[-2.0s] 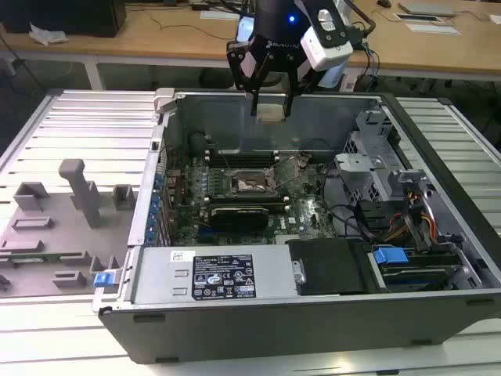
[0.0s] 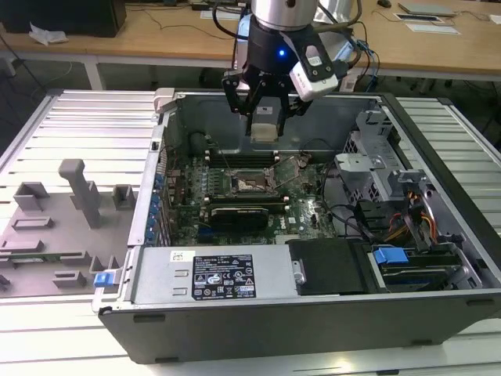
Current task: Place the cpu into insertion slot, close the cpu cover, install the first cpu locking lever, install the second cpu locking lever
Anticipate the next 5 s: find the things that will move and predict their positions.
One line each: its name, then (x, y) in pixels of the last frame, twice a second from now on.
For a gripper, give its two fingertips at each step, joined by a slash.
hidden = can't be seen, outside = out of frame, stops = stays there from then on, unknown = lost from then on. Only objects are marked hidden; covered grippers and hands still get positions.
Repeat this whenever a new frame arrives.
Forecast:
silver CPU chip: (264, 132) (262, 138) (261, 144) (259, 150) (258, 155) (258, 157) stops
gripper: (276, 135)/(250, 134) (273, 142)/(248, 141) (272, 148)/(246, 147) (271, 151)/(246, 150) (270, 155)/(245, 154) (270, 158)/(246, 156) (271, 159)/(246, 156) (271, 160)/(247, 156) stops

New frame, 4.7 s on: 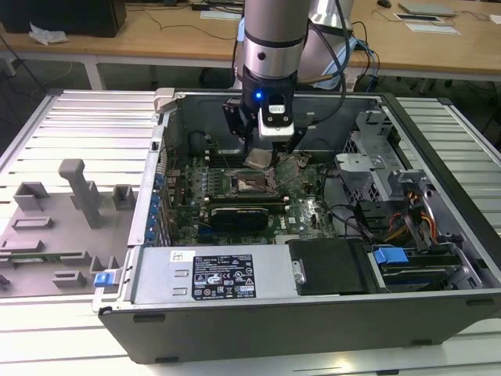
silver CPU chip: (258, 159) (258, 160) (259, 161) (259, 162) (259, 163) (260, 164) (260, 165) (261, 166) stops
gripper: (273, 163)/(250, 155) (273, 164)/(252, 155) (273, 166)/(254, 155) (273, 168)/(255, 155) (273, 169)/(257, 155) (272, 171)/(259, 156) (272, 173)/(261, 157) (271, 175)/(262, 159) (270, 177)/(264, 160) (268, 180)/(264, 163) (267, 181)/(263, 164)

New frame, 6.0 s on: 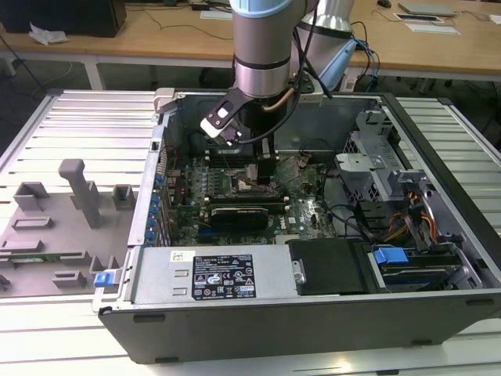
silver CPU chip: (259, 172) (257, 171) (256, 172) (255, 173) (254, 176) stops
gripper: (262, 182)/(260, 165) (260, 181)/(258, 165) (258, 183)/(256, 167) (257, 184)/(255, 168) (256, 186)/(254, 170) (254, 188)/(253, 172) stops

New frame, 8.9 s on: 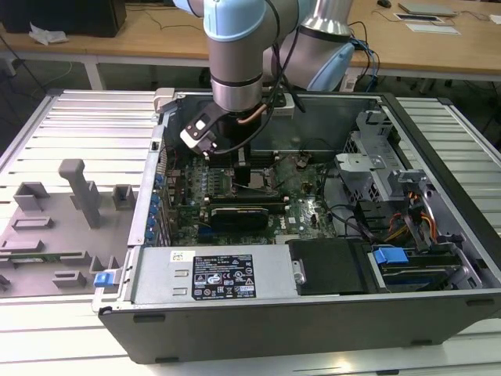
gripper: (241, 188)/(240, 169) (238, 188)/(237, 169) (236, 188)/(235, 169) (236, 187)/(235, 168) (236, 186)/(235, 167) (234, 186)/(233, 167) (234, 184)/(233, 165) (234, 183)/(232, 164) stops

